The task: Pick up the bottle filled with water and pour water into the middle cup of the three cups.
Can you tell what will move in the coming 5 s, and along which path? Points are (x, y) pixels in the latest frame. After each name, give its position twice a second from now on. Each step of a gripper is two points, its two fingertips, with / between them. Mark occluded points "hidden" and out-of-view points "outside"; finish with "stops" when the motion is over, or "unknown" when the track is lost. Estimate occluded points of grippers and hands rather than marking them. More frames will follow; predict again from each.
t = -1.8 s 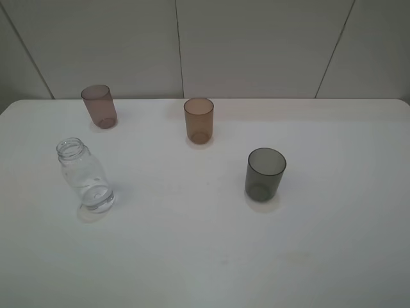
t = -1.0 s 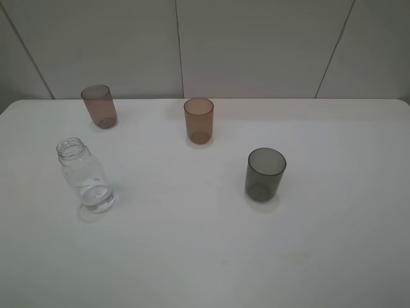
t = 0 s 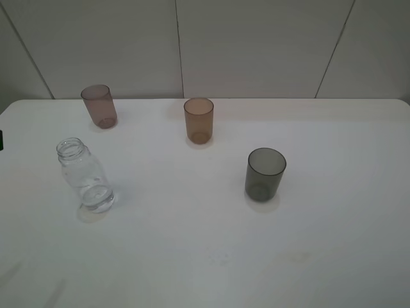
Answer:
black robot gripper: (2, 140)/(0, 132) (32, 183)/(0, 172) (52, 172)/(7, 161) (75, 177)/(31, 166) (85, 171)/(40, 160) (95, 184)/(54, 174) (106, 197)/(67, 187) (110, 191)/(72, 181) (115, 181)/(78, 172) (119, 175)/(83, 166) (119, 173)/(87, 166)

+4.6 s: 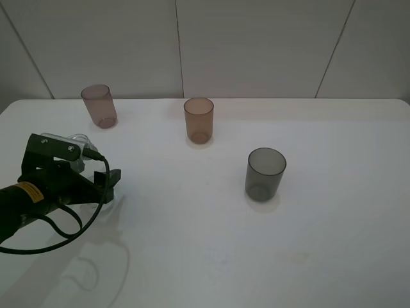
clear plastic bottle: (90, 172) (90, 168) (89, 168) (86, 164) (85, 143) (103, 125) (117, 89) (128, 83) (138, 81) (146, 82) (150, 87)
black robot gripper: (120, 174)/(85, 166) (119, 173)/(89, 166) (118, 173)/(89, 167) (115, 168)/(86, 162) (116, 149)/(86, 142) (132, 132)/(103, 123) (143, 97)/(119, 86) (150, 98)/(129, 85) (156, 102)/(140, 87) (159, 107)/(147, 90) (155, 113)/(149, 93)

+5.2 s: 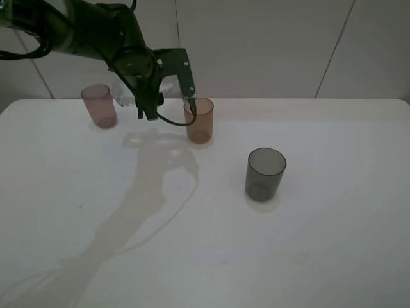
clear plastic bottle: (151, 90) (146, 92) (145, 87) (150, 84) (155, 82) (157, 79) (157, 78) (158, 76) (158, 75) (158, 72) (160, 69)
black robot gripper: (154, 116)/(151, 95) (141, 117)/(144, 97) (135, 114)/(140, 94) (137, 113)/(144, 92) (139, 112)/(149, 90) (138, 108)/(149, 87) (137, 107)/(149, 85) (136, 105)/(150, 84) (136, 103)/(150, 82) (134, 100)/(149, 79) (136, 97)/(151, 76)

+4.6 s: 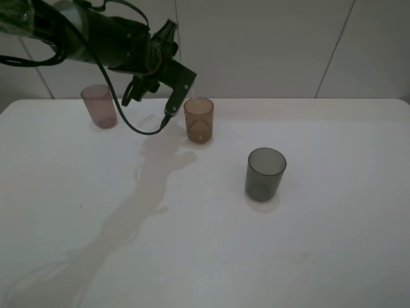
clear plastic bottle: (158, 71) (161, 68) (163, 66) (165, 64) (167, 62) (170, 61) (168, 52) (167, 44) (161, 58) (151, 96) (141, 122)
black robot gripper: (133, 99)/(149, 78) (137, 96)/(152, 75) (137, 93)/(154, 73) (136, 90)/(155, 71) (138, 87)/(157, 69) (141, 84)/(160, 67) (158, 79)/(162, 60) (175, 73)/(165, 53) (181, 83)/(162, 65) (177, 109)/(153, 96) (166, 131)/(140, 121)

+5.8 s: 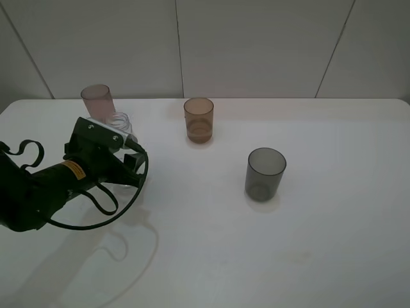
black robot gripper: (145, 160)/(119, 153) (147, 163)/(120, 155) (148, 166)/(121, 158) (149, 160)/(112, 150) (130, 124)/(87, 113) (102, 66)/(54, 59) (60, 52)/(4, 43) outside outside outside outside

